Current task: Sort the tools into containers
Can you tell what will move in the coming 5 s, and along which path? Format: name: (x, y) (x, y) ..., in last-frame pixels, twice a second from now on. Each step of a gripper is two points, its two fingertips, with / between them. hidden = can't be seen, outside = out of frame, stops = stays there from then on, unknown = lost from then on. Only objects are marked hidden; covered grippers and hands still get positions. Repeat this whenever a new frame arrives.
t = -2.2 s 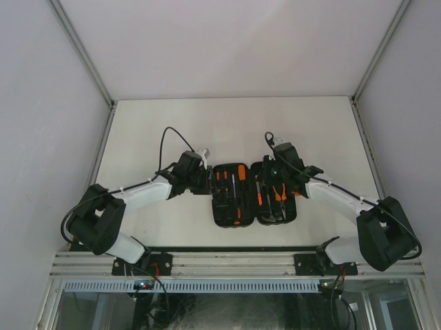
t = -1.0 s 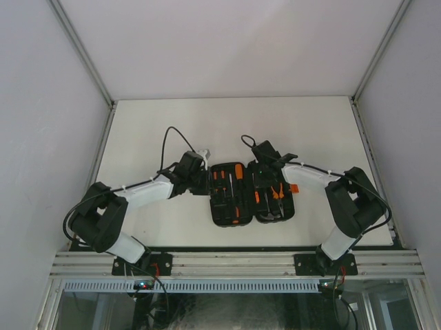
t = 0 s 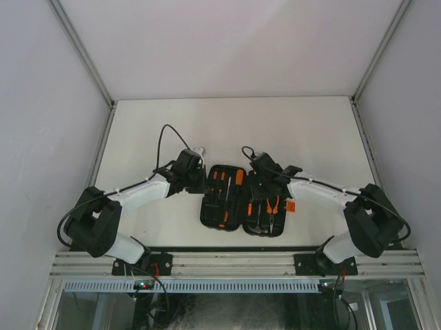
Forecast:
black tool case with orange latch: (244, 201) (244, 201) (244, 201) (244, 200) (244, 198) (243, 195) (248, 195) (250, 196) (252, 198) stops
robot's left gripper: (207, 190)/(209, 190) (207, 188)/(213, 188) (204, 194)/(214, 194) (208, 194)/(218, 193) (206, 190)/(214, 189) (208, 184)/(217, 183) (238, 176)/(245, 177) (250, 182)/(256, 184) (260, 186)/(267, 187) (256, 187)/(264, 190) (253, 199)/(263, 204)
robot's right gripper: (253, 196)/(257, 196) (277, 187)/(289, 189) (281, 201)/(290, 206) (280, 201)/(285, 205) (279, 199)/(283, 203) (280, 197)/(283, 201) (273, 197)/(276, 202) (274, 195)/(278, 200) (291, 189)/(296, 195) (293, 196)/(299, 202) (289, 202)/(296, 209)

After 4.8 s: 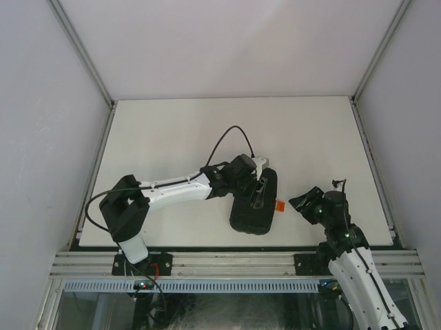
black tool case with orange latch: (254, 200) (253, 200) (252, 199) (242, 194) (232, 189) (228, 187) stops
robot's left gripper: (252, 200)/(262, 205) (252, 196)/(262, 201) (249, 194)/(258, 198) (232, 185)/(241, 187) (227, 183)/(235, 185) stops
robot's right gripper: (290, 201)/(297, 208) (285, 203)/(293, 210) (274, 204)/(280, 209) (255, 195)/(262, 199) (251, 184)/(258, 187) (264, 181)/(276, 185) (274, 182)/(288, 187) (267, 185)/(281, 190) (263, 186)/(275, 192) (258, 188)/(267, 195) (253, 186)/(258, 191)

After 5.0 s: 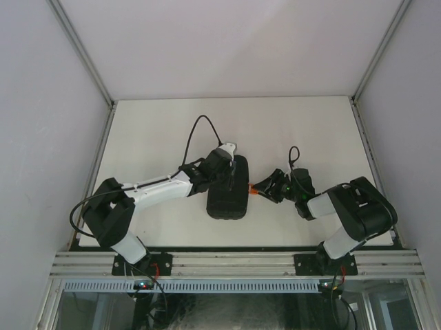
robot's right gripper: (253, 186)/(258, 191) (252, 186)/(256, 190) (252, 184)/(256, 187) (246, 181)/(249, 183) (254, 180)/(260, 182) (256, 186)/(261, 189) (254, 185)/(257, 187) (255, 185)/(258, 187) (253, 184)/(255, 185) (251, 185)/(253, 186) (255, 187)/(255, 187)

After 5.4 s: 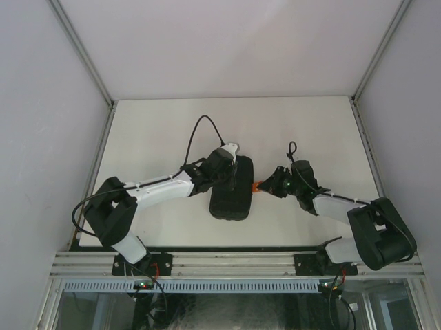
robot's right gripper: (259, 186)/(259, 186) (255, 185)/(257, 186) (251, 184)/(254, 185) (248, 182)/(252, 184) (249, 182)/(251, 183) (249, 183)/(250, 184) (247, 181)/(248, 181) (247, 183)/(249, 184) (260, 182)/(261, 183) (261, 190)/(261, 190) (259, 191)/(259, 191)

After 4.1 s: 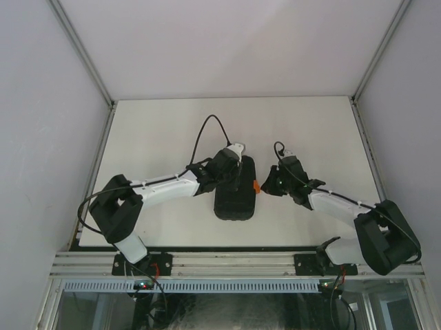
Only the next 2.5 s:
robot's left gripper: (235, 184)/(239, 185) (237, 184)/(240, 185) (238, 184)/(241, 185) (237, 184)/(241, 185) (217, 172)/(229, 176) (166, 160)/(190, 162)
robot's right gripper: (262, 188)/(262, 188) (261, 190)/(261, 190) (257, 193)/(257, 193) (261, 190)/(262, 190) (274, 175)/(285, 176) (295, 175)/(318, 175)

